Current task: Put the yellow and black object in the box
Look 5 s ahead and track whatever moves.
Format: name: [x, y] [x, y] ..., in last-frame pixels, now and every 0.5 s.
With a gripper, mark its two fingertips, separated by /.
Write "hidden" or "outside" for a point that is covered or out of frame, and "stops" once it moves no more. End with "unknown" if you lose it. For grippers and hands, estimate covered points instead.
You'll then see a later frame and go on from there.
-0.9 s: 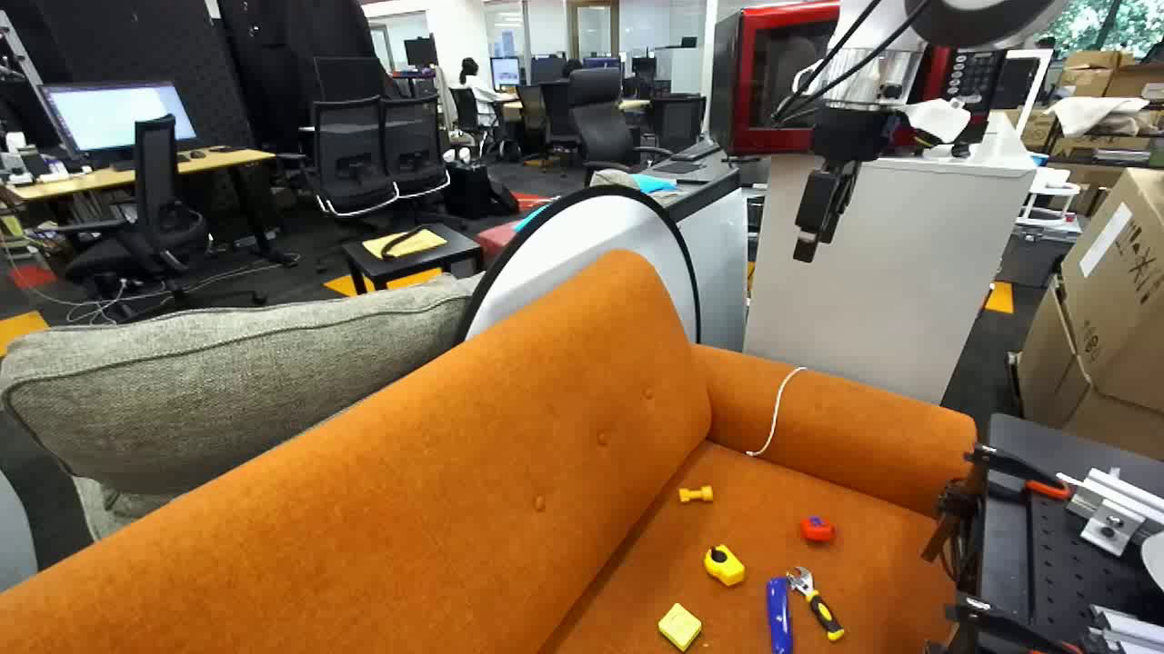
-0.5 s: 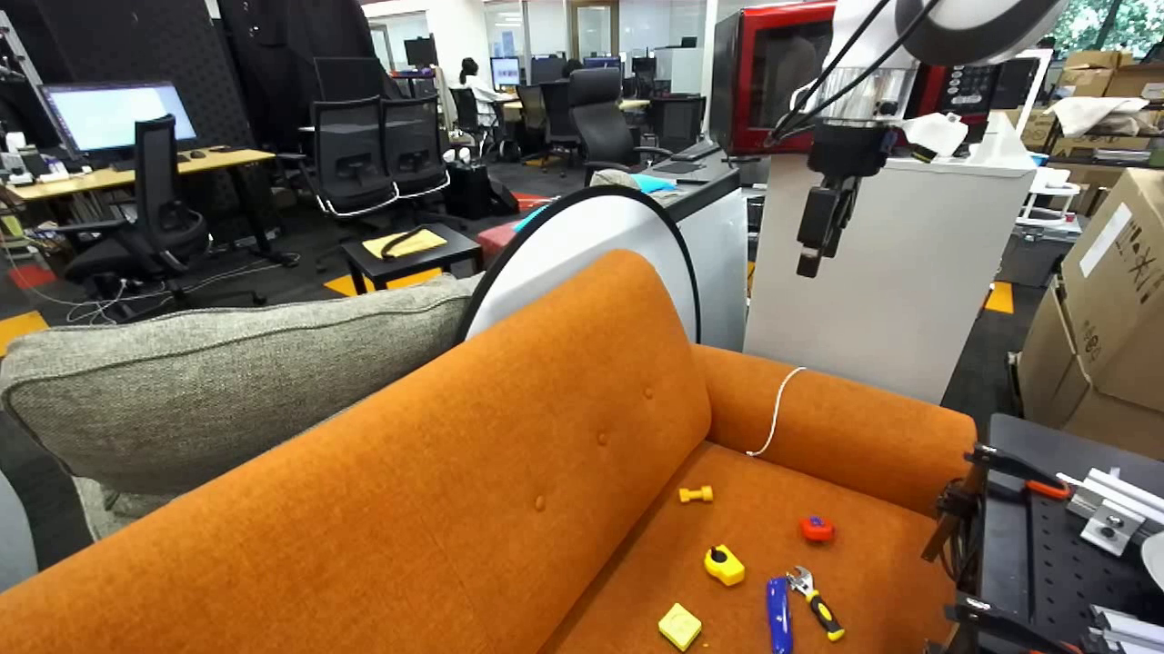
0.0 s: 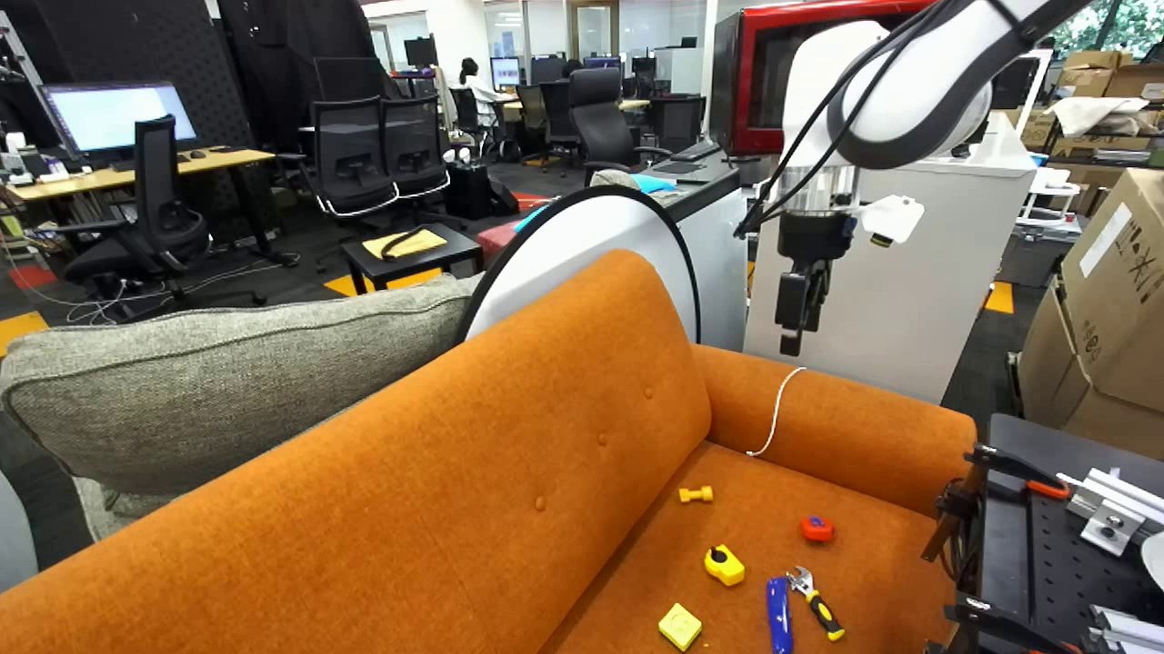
gripper: [807, 325]/[791, 348] [797, 335]/[779, 358] [800, 342]/[782, 366] [762, 397]/[747, 421] [741, 416]/[725, 440] [744, 425]/[727, 449] [728, 462]/[709, 483] [723, 477]/[704, 498] [729, 490]/[709, 511] [740, 529]/[716, 552] [739, 534]/[715, 557]

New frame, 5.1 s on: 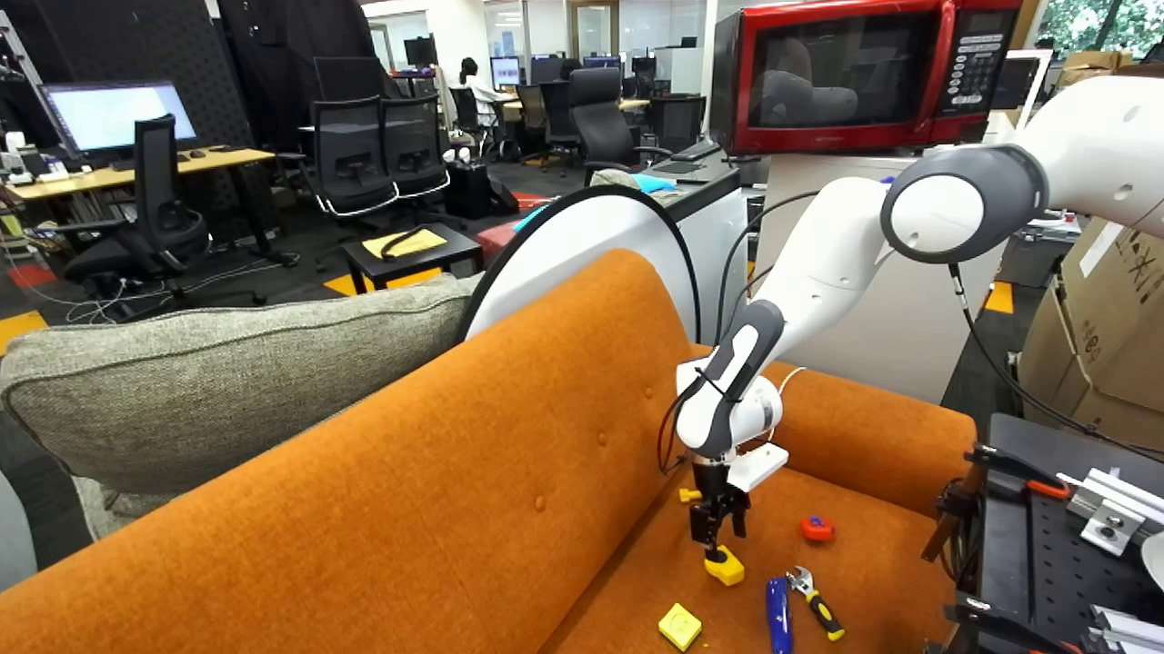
gripper: [739, 534]/[715, 557] [738, 538]/[714, 560] [735, 552]/[707, 575] [736, 553]/[705, 575] [735, 554]/[711, 570] [727, 553]/[708, 566] [710, 574]/[695, 590] outside outside outside outside

